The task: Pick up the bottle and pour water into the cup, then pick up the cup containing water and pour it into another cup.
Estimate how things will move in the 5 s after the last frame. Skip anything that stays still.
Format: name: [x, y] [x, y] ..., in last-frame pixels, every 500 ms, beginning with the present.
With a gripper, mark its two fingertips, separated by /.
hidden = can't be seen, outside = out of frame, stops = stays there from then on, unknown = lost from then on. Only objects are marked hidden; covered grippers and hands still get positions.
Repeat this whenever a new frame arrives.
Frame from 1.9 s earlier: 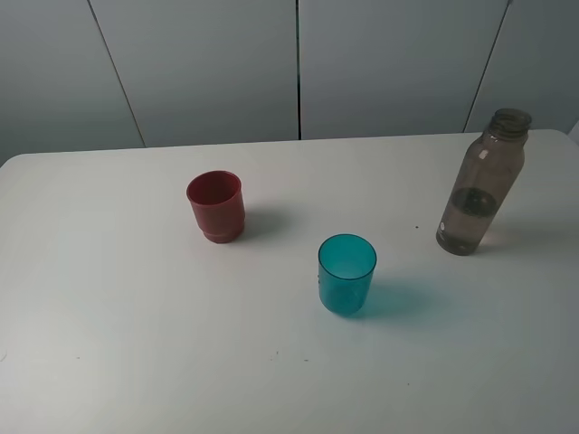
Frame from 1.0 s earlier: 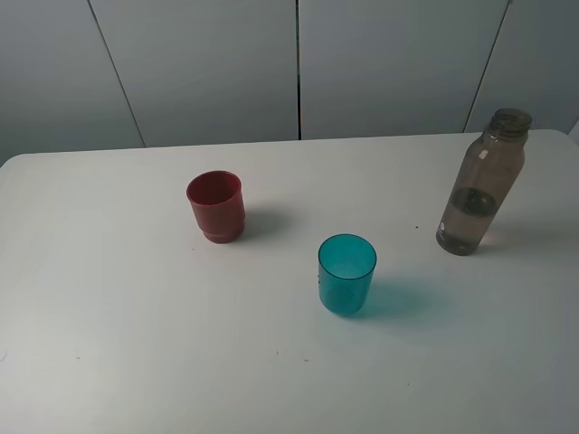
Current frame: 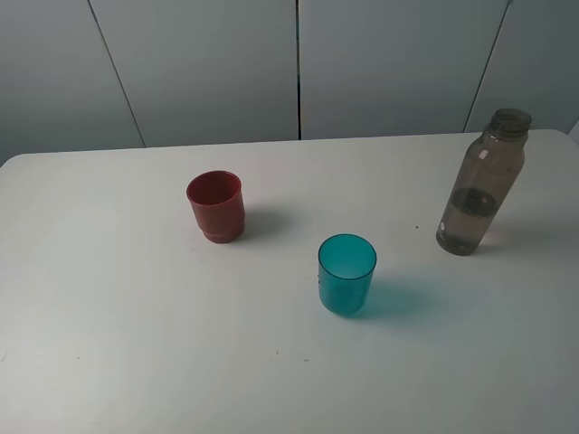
black robot gripper: outside outside outside [494, 191]/[552, 181] [478, 236]/[542, 236] [465, 244]/[530, 241] [458, 238]/[522, 235] [450, 232]/[514, 228] [446, 224]/[510, 220] [442, 217]/[505, 212] [438, 209]/[501, 203]

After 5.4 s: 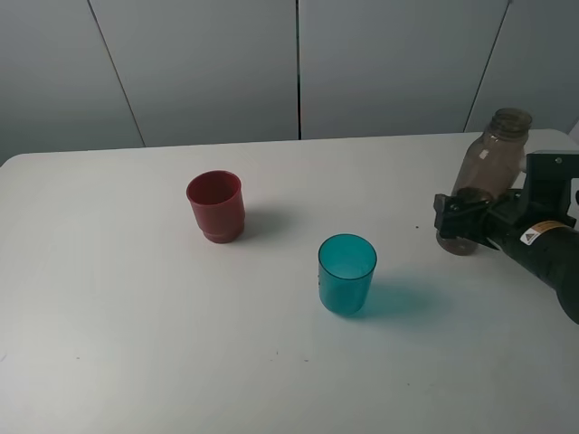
smoky translucent bottle: [482, 184] [482, 184] [482, 184] [482, 184] [483, 183] [484, 181] [483, 181] [478, 140] [436, 123] [421, 134] [410, 147]
black robot gripper: [436, 203]/[499, 197] [434, 195]/[498, 190] [434, 195]/[497, 189] [433, 194]/[496, 189] [434, 193]/[494, 188] [441, 192]/[489, 188] [441, 192]/[488, 188] [432, 160]/[483, 149] [394, 149]/[441, 127] [386, 161]/[428, 125] [387, 173]/[415, 126]

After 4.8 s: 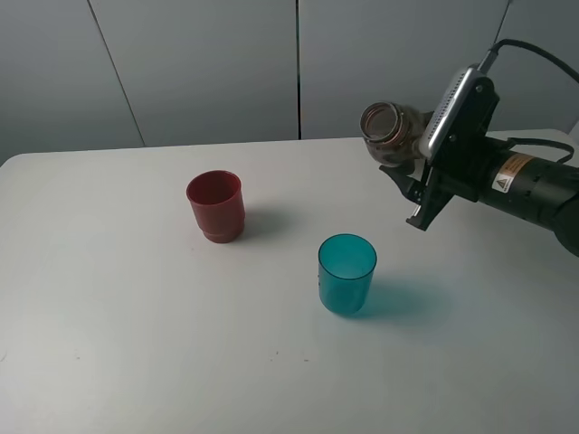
smoky translucent bottle: [412, 141] [408, 156] [410, 160] [411, 156] [411, 156] [410, 152] [410, 147] [411, 139] [412, 135] [413, 133] [413, 129]
black robot gripper: [381, 168]/[421, 125] [396, 181]/[406, 127] [410, 180]/[407, 124] [416, 172]/[407, 119] [421, 167]/[402, 118] [423, 161]/[399, 115] [426, 154]/[399, 109] [433, 142]/[403, 101] [436, 136]/[405, 96] [438, 133]/[405, 94] [440, 127]/[405, 89]

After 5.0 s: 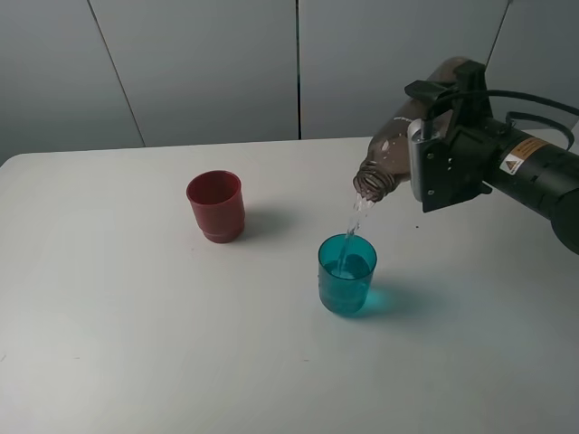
smoky translucent bottle: [413, 128] [416, 125] [415, 126] [412, 128] [409, 130] [410, 125] [416, 115] [436, 104] [454, 106] [447, 120] [444, 130]
black robot gripper: [440, 127]/[405, 89] [441, 122]/[404, 86] [439, 121]/[400, 87] [435, 122]/[394, 90] [432, 122]/[391, 91] [418, 127]/[400, 96] [394, 134]/[420, 104] [397, 130]/[447, 109] [416, 126]/[463, 116] [412, 135]/[455, 129] [411, 143]/[452, 138]

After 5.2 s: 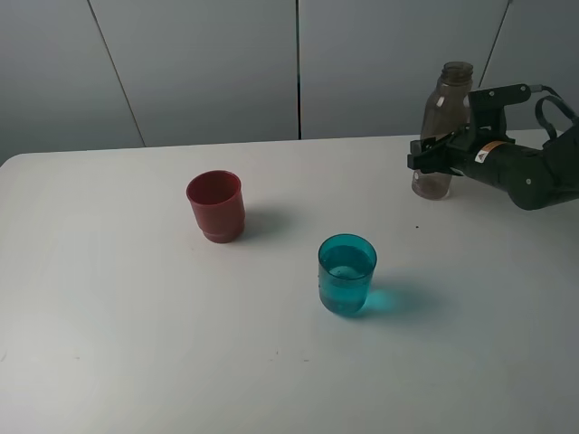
black robot gripper: [411, 146]/[451, 140] [407, 147]/[461, 142] [406, 166]/[460, 159] [409, 203]/[460, 187] [407, 240]/[453, 214] [397, 280]/[437, 240] [387, 308]/[422, 257] [380, 321]/[409, 264] [373, 329]/[398, 266] [368, 326]/[390, 260] [363, 322]/[383, 255]

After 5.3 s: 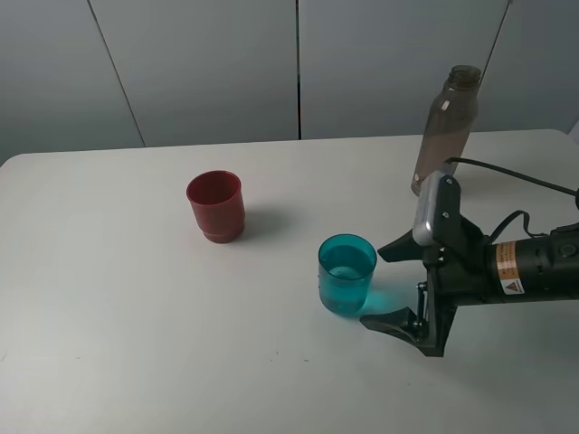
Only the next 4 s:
black robot gripper: [360, 319]/[378, 251] [357, 315]/[373, 246] [351, 314]/[366, 243] [343, 315]/[360, 244] [336, 314]/[356, 244] [331, 317]/[354, 246] [328, 310]/[348, 240] [325, 307]/[343, 237] [322, 301]/[338, 234]

